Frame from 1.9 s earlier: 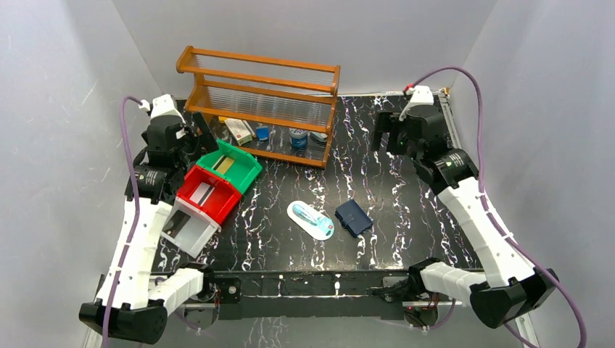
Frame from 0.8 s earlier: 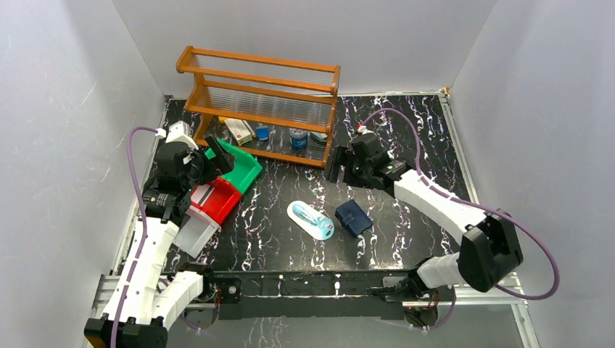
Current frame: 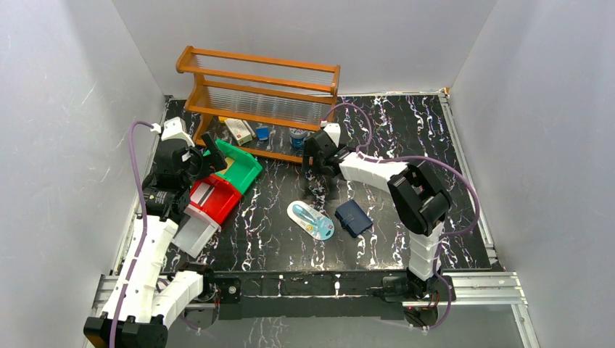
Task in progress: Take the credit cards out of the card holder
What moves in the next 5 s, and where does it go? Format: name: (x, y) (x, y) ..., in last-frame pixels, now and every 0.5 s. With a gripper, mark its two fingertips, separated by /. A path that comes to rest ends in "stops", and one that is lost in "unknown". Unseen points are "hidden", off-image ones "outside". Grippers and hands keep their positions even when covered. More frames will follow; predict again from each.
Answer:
orange wooden rack: (260, 107) (259, 102) (261, 98) (263, 94) stops
round blue jar: (298, 138) (298, 132) (300, 125) (302, 118) stops
green bin: (231, 166) (231, 166) (231, 166) (231, 166) (231, 166) (230, 168) (231, 171) (245, 172) (276, 171) (301, 172) (304, 171)
red bin: (209, 194) (209, 194) (209, 194) (209, 194) (209, 194) (208, 196) (207, 198) (219, 197) (247, 192) (269, 188) (271, 186)
white bin: (187, 227) (187, 227) (187, 227) (187, 227) (187, 227) (186, 228) (184, 229) (192, 225) (216, 214) (235, 206) (237, 203)
robot's left gripper: (192, 164)/(221, 153) (186, 164)/(217, 153) (189, 165)/(219, 155) (201, 171)/(230, 160) (223, 168)/(247, 156) (234, 171)/(257, 160) (247, 175)/(268, 166) (269, 175)/(291, 171) (304, 173)/(324, 175) (322, 177)/(341, 185) (258, 153)/(286, 154)
robot's right gripper: (308, 166)/(331, 168) (313, 159)/(335, 159) (324, 150)/(346, 151) (321, 152)/(343, 154) (324, 154)/(347, 156) (334, 167)/(358, 170) (337, 178)/(361, 181) (343, 179)/(367, 184) (367, 185)/(391, 195) (370, 187)/(393, 198) (340, 172)/(362, 178)

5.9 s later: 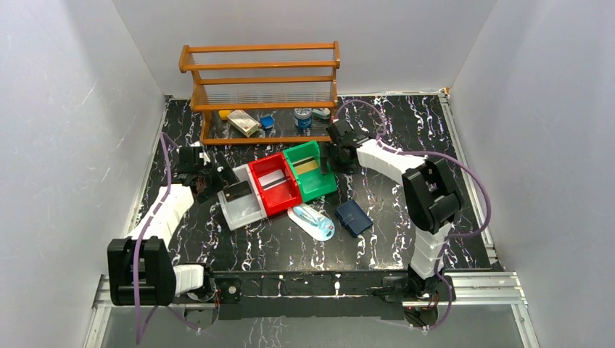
green bin: (309, 170) (322, 172) (334, 174) stops
red bin: (275, 184) (286, 181) (297, 178) stops
white bin: (240, 197) (250, 190) (259, 183) stops
light blue oval blister pack: (310, 221) (312, 223) (313, 225) (314, 225) (314, 226) (287, 237) (263, 244) (257, 244) (257, 245) (245, 243) (223, 235)
robot's left gripper: (215, 193)/(238, 179) (240, 179)/(258, 167) (236, 172)/(256, 161) (209, 172)/(234, 160) (195, 183)/(223, 172) (178, 182)/(209, 170) (181, 185)/(212, 173) (247, 222)/(266, 212) (269, 247)/(295, 243) (251, 243)/(278, 235) (221, 230)/(244, 212)
robot's right gripper: (325, 173)/(347, 173) (340, 171)/(363, 174) (348, 166)/(373, 170) (314, 212)/(334, 211) (294, 222)/(316, 217) (265, 238)/(285, 231) (249, 233)/(270, 227) (323, 215)/(345, 219) (335, 212)/(360, 218) (343, 215)/(370, 221) (352, 214)/(379, 220)

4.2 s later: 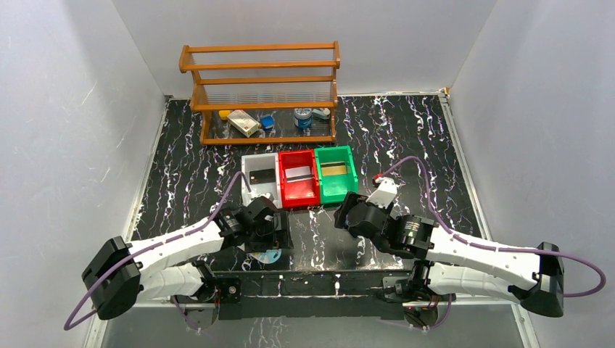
light blue oval blister pack: (258, 246) (233, 241) (214, 230) stops
navy card holder: hidden (354, 218) (353, 219) (349, 220) (345, 221) (341, 222) (342, 224) (325, 240) (326, 239) (329, 237) (332, 239)
robot's left gripper: (265, 248)/(292, 245) (239, 239)/(265, 228) (218, 225)/(238, 206) (217, 210)/(237, 192) (220, 212)/(241, 196) (218, 209)/(241, 195) (216, 209)/(239, 196) (216, 209)/(239, 196) (216, 209)/(240, 196) (218, 209)/(241, 196) (222, 207)/(245, 195)
robot's right gripper: (336, 213)/(361, 219) (346, 217)/(373, 222) (351, 217)/(377, 221) (346, 224)/(369, 222) (335, 236)/(355, 231) (321, 230)/(346, 225) (332, 217)/(354, 213) (333, 226)/(349, 223) (306, 245)/(317, 245) (312, 239)/(320, 241) (329, 237)/(341, 242)

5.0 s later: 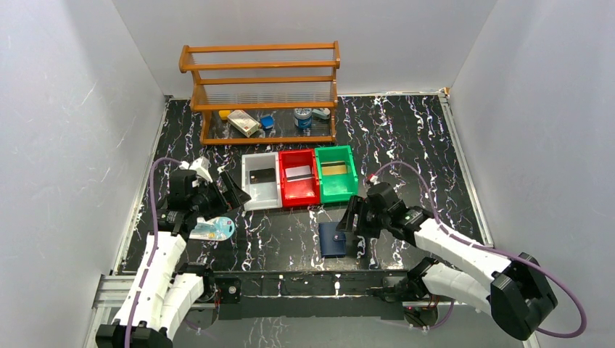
navy card holder: (332, 239) (332, 239) (332, 239) (332, 239) (331, 239) (327, 237) (325, 237) (325, 237) (325, 237) (324, 236) (319, 236)
robot's left gripper: (227, 207)/(249, 196) (267, 218)/(287, 217) (265, 217)/(287, 216) (266, 217)/(287, 215) (267, 218)/(288, 216) (269, 220)/(290, 219) (269, 221)/(290, 220) (269, 221)/(290, 220) (269, 220)/(290, 220) (256, 212)/(279, 210) (236, 214)/(262, 208)
robot's right gripper: (337, 228)/(354, 232) (333, 230)/(348, 230) (328, 238)/(340, 237) (332, 236)/(340, 236) (330, 233)/(333, 234) (330, 236)/(332, 237) (346, 232)/(350, 233) (341, 233)/(346, 233) (341, 236)/(344, 237) (341, 237)/(342, 237) (330, 231)/(330, 231)

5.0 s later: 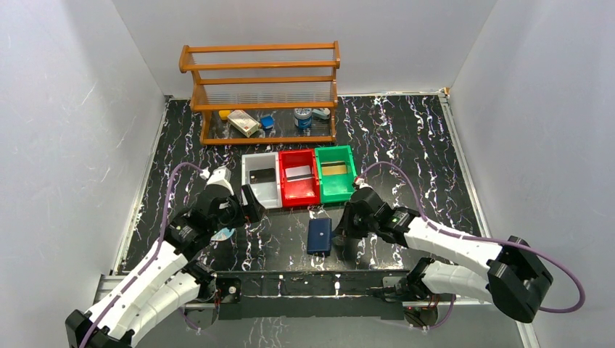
navy card holder: (319, 236) (307, 235) (298, 235) (300, 236) (304, 236) (308, 236) stops
robot's left gripper: (238, 214)/(264, 208) (234, 212)/(261, 207) (238, 213)/(264, 208) (272, 221)/(291, 221) (285, 223)/(300, 223) (292, 227)/(306, 227) (299, 231)/(313, 232) (317, 229)/(328, 231) (320, 234)/(325, 235) (314, 243)/(318, 244) (314, 242)/(321, 244)
robot's right gripper: (335, 233)/(335, 233) (309, 223)/(309, 223) (303, 223)/(303, 223) (321, 230)/(321, 230) (329, 233)/(329, 233) (336, 230)/(336, 230) (336, 231)/(336, 231) (334, 228)/(339, 230) (334, 216)/(335, 216) (330, 220)/(331, 220) (324, 215)/(326, 215)

